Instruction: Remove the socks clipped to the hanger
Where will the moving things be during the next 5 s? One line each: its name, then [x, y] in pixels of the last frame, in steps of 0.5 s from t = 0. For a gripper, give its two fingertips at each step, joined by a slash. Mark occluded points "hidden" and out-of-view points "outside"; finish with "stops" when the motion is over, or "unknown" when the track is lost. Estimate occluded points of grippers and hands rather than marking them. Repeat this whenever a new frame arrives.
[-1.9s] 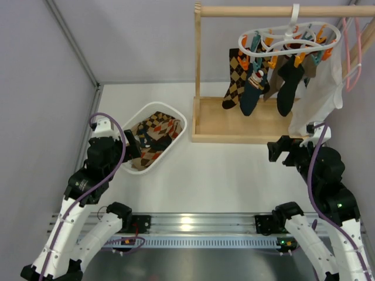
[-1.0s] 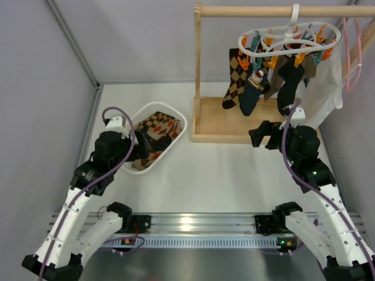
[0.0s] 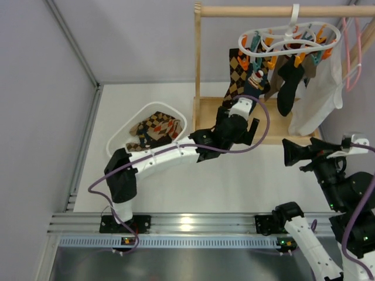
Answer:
navy Santa sock: [252, 91] [252, 90] [250, 89] [253, 89] hidden hidden hidden hidden hidden [245, 102] [228, 124]
robot's left gripper: [228, 122]/[250, 130] [245, 103]/[263, 111] [242, 109]/[242, 109] [239, 107]/[239, 107] [241, 115]/[241, 115] [239, 114]/[239, 114] [240, 115]/[240, 115] [240, 115]/[240, 115] [239, 115]/[239, 115] [236, 120]/[236, 120] [231, 126]/[231, 126]
robot's right gripper: [285, 138]/[311, 137] [285, 145]/[311, 141] [279, 144]/[304, 140] [271, 88]/[284, 88] [241, 65]/[257, 64] [249, 61]/[265, 61] [252, 60]/[266, 59] [254, 58]/[267, 58] [257, 59]/[263, 59] stops

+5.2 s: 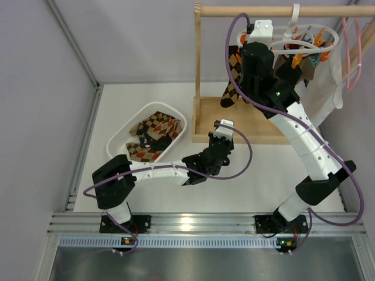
navy Santa sock: [221, 133] [198, 133] [165, 130] [140, 133] hidden hidden [138, 145] stops
black sock: [288, 85] [289, 85] [289, 86] [288, 86] [288, 86] [288, 86] [288, 86] [288, 86] [286, 84] [281, 81] [275, 84]
brown sock with striped cuff: [305, 70] [304, 68] [304, 69] [305, 69] [305, 69] [305, 69] [305, 69] [305, 69] [304, 70] [301, 73] [300, 76]
robot's left gripper: [225, 132]/[225, 132] [196, 128]/[196, 128] [166, 124]/[166, 124] [132, 119]/[132, 119] [118, 139]/[136, 129] [150, 140]/[167, 134] [231, 136]/[252, 143] [272, 117]/[294, 126] [278, 108]/[293, 113] [273, 107]/[273, 107] [255, 111]/[255, 111]
robot's right gripper: [254, 57]/[260, 57] [250, 63]/[271, 64] [247, 102]/[274, 98] [247, 142]/[269, 137] [251, 145]/[274, 142] [266, 143]/[290, 144] [300, 146]/[324, 151] [308, 150]/[331, 155] [301, 155]/[324, 157] [299, 155]/[322, 157] [293, 142]/[318, 144]

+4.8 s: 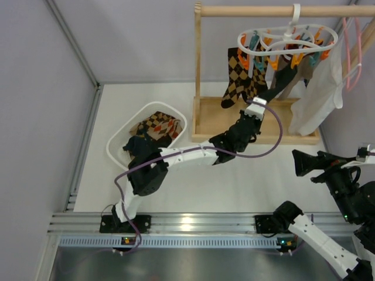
black sock: [277, 83] [270, 85] [271, 92] [272, 96] [272, 95] [271, 93] [268, 92] stops
brown sock with striped cuff: [300, 75] [300, 79] [300, 82] [300, 84] [299, 84] [297, 83] [297, 83] [298, 85] [298, 85] [300, 89] [297, 86]
brown sock with striped cuff: [277, 75] [275, 75] hidden hidden hidden [282, 82] [281, 82] [278, 83] [277, 81] [279, 83] hidden
brown argyle sock: [235, 78] [236, 74] [241, 71] [243, 70] [240, 69] [237, 69] [236, 68] [239, 66] [238, 66] [241, 64] [236, 65]
robot's left gripper: [259, 113]/[259, 113] [248, 121]/[248, 121] [253, 123]/[253, 123] [257, 122]/[257, 122] [257, 123]/[257, 123] [256, 123]/[256, 123] [250, 129]/[250, 129] [247, 130]/[247, 130] stops
robot's right gripper: [295, 149]/[319, 151] [288, 104]/[318, 106] [269, 70]/[298, 72] [278, 68]/[301, 71] [276, 63]/[295, 65] [280, 60]/[290, 61] [282, 61]/[288, 62] [275, 62]/[286, 63] [273, 62]/[287, 62] [275, 65]/[287, 65] [276, 62]/[283, 62]

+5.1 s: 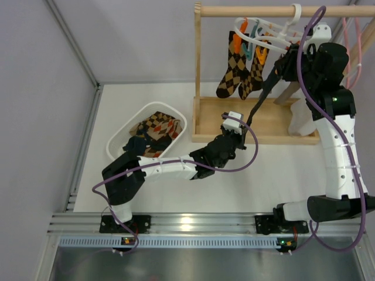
black sock: [266, 92] [264, 94] [246, 105] [217, 120] [185, 133] [149, 134] [148, 139] [154, 137] [157, 140] stops
brown sock with striped cuff: [296, 84] [298, 87] [301, 88] [302, 86] [303, 85] stops
brown argyle sock: [233, 66] [239, 64] [242, 64] stops
brown argyle sock: [254, 70] [259, 70] [262, 71] stops
robot's left gripper: [247, 128]/[247, 128] [246, 129]/[246, 129] [240, 133]/[240, 133] [227, 138]/[227, 138] [187, 121]/[187, 121] [138, 118]/[138, 118] [143, 128]/[143, 128] [147, 123]/[167, 118] [146, 138]/[165, 136] [138, 152]/[158, 155] [136, 153]/[156, 155]
robot's right gripper: [277, 62]/[282, 62] [277, 62]/[282, 62] [278, 61]/[283, 62] [280, 60]/[285, 61] [269, 66]/[291, 70] [270, 98]/[294, 97] [269, 124]/[292, 122] [270, 128]/[293, 128] [270, 130]/[292, 134] [265, 120]/[286, 125] [276, 100]/[296, 104]

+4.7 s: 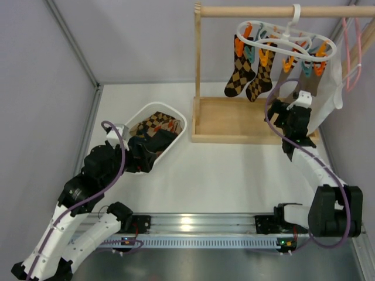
brown sock with striped cuff: [305, 83] [305, 83] [306, 83] [308, 83] [310, 87] [299, 98] [279, 103] [254, 93] hidden hidden hidden
brown sock with striped cuff: [281, 79] [281, 79] [281, 79] [281, 79] [282, 81] [283, 82] [283, 90] [276, 96] [271, 96] [268, 95] [264, 94]
brown argyle sock: [241, 67] [241, 67] [241, 67] [241, 67] [243, 68] [244, 64] [255, 61] [271, 57] [284, 61] [295, 69] [307, 77]
brown argyle sock: [261, 73] [261, 73] [261, 73] [261, 73] [263, 73] [265, 72] [272, 74] [285, 76] [288, 79] [287, 84] [285, 88]
robot's left gripper: [136, 152]/[156, 155] [134, 153]/[154, 154] [133, 152]/[153, 154] [133, 152]/[153, 154] [132, 152]/[153, 153] [131, 152]/[151, 153] [130, 153]/[151, 153] [130, 153]/[151, 153] [121, 142]/[143, 140] [125, 85]/[149, 86] [213, 68]/[240, 80]
robot's right gripper: [270, 110]/[290, 115] [279, 96]/[297, 100] [286, 96]/[298, 99] [289, 99]/[296, 101] [294, 105]/[294, 105] [273, 114]/[273, 114] [248, 116]/[248, 116] [218, 107]/[218, 107] [195, 96]/[195, 96] [189, 94]/[190, 94] [190, 94]/[191, 94]

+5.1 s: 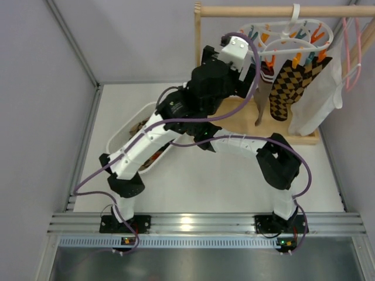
brown sock with striped cuff: hidden hidden hidden [214, 81] [210, 80] hidden hidden [208, 146] [182, 133] [152, 123] [148, 127]
brown argyle sock: [308, 78] [306, 75] [303, 72] [303, 78] [306, 79] [303, 84] [303, 81] [300, 77] stops
robot's left gripper: [219, 63]/[246, 74] [227, 55]/[247, 65] [226, 51]/[244, 59] [226, 53]/[244, 58] [227, 50]/[242, 54] [233, 50]/[239, 51] [226, 58]/[242, 62] [192, 68]/[221, 73] [116, 119]/[141, 114] [102, 144]/[124, 139] [115, 147]/[137, 144]
robot's right gripper: [190, 95]/[191, 95] [193, 100]/[194, 100] [193, 99]/[194, 98] [189, 93]/[190, 93] [187, 95]/[188, 95] [187, 95]/[188, 95] [203, 120]/[204, 120] [202, 137]/[203, 137] [172, 120]/[172, 119] [138, 125]/[146, 115] [166, 134]/[182, 120]

